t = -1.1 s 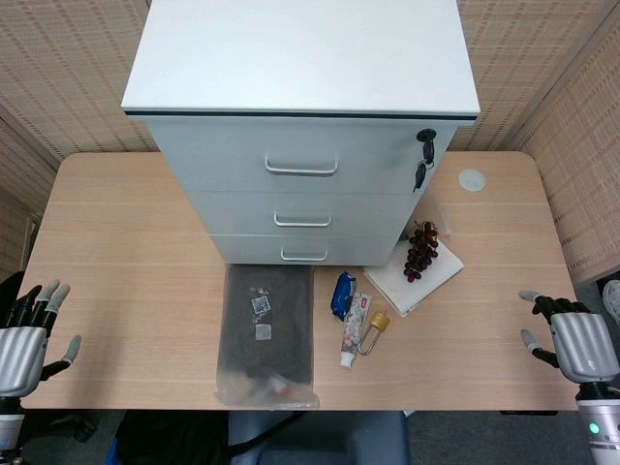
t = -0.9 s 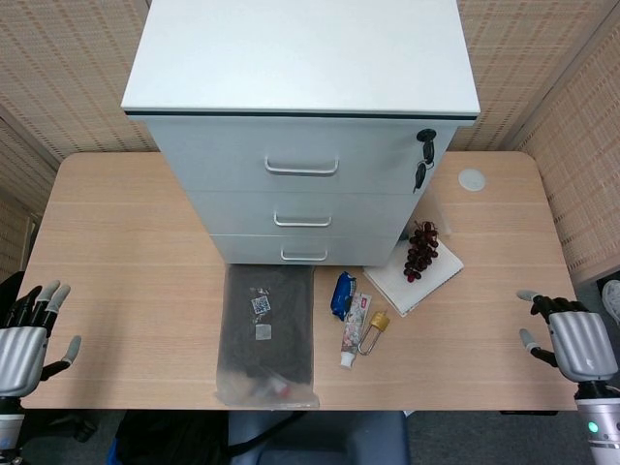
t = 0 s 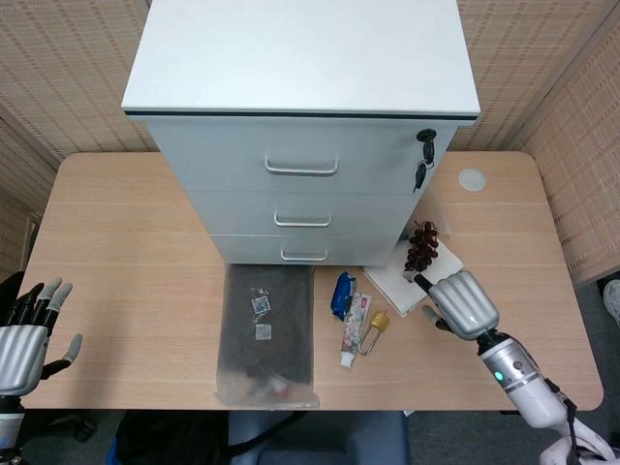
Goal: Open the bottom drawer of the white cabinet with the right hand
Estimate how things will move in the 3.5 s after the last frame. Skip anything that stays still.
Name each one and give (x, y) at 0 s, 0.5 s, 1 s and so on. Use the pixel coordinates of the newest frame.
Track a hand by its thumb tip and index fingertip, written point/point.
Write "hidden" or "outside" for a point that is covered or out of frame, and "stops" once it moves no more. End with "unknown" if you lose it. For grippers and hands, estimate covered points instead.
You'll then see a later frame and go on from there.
white cabinet drawer with handle: (304, 250) (304, 250) (304, 250) (304, 251) (304, 258) (303, 268) (303, 276) (303, 279)
right robot hand: (425, 309)/(405, 274) (368, 294)/(347, 262) (342, 285)/(321, 255) (334, 285)/(314, 259) (332, 297)/(313, 272) (333, 316)/(309, 293) (329, 338)/(302, 314) (380, 329)/(351, 291)

